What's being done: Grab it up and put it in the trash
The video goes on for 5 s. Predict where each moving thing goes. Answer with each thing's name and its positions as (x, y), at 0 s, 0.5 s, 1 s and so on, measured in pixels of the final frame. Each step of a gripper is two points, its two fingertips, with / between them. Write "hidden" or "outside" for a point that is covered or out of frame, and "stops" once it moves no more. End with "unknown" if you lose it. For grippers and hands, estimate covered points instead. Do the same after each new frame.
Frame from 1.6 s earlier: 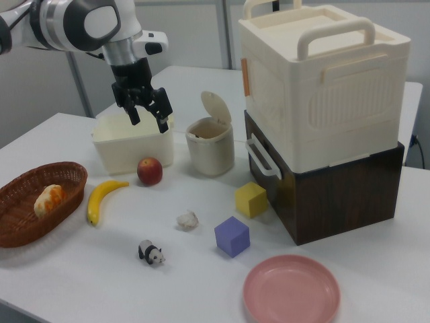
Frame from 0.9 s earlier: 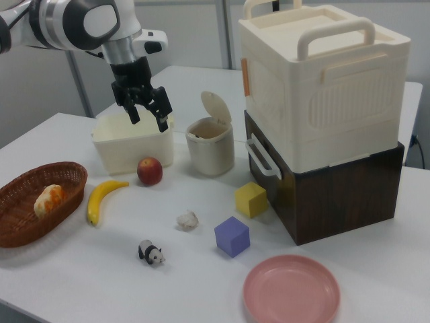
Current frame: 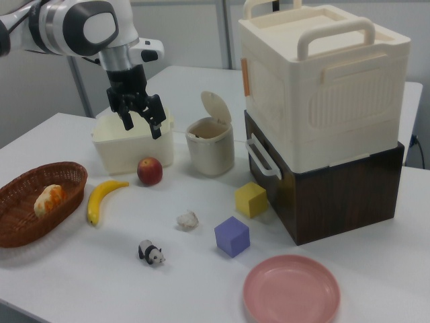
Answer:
gripper: (157, 137)/(132, 130) (159, 142)/(136, 132) (168, 164)/(146, 152) (179, 172)/(157, 160) (189, 199)/(168, 186) (191, 209)/(170, 197) (193, 220)/(172, 208) (199, 221)/(178, 209) (201, 224)/(180, 212) (201, 229)/(183, 219) (196, 227)/(189, 223)

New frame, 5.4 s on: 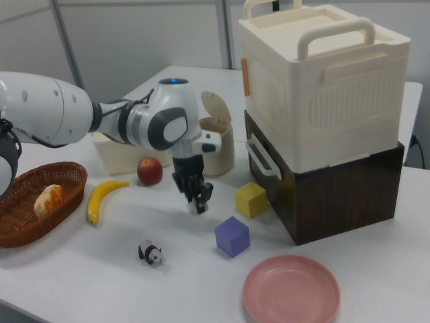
crumpled white paper ball: (197, 207) (206, 168) (214, 129) (213, 124) (211, 124) (208, 124) hidden hidden hidden hidden hidden
gripper: (202, 214)/(194, 211) (216, 156)/(208, 153) (221, 127)/(213, 124) (229, 129)/(221, 126) (220, 119)/(211, 117) (218, 128)/(204, 125) (221, 127)/(198, 123) (209, 118)/(185, 115) (169, 121)/(146, 117) (151, 133)/(127, 125) (152, 134)/(127, 126)

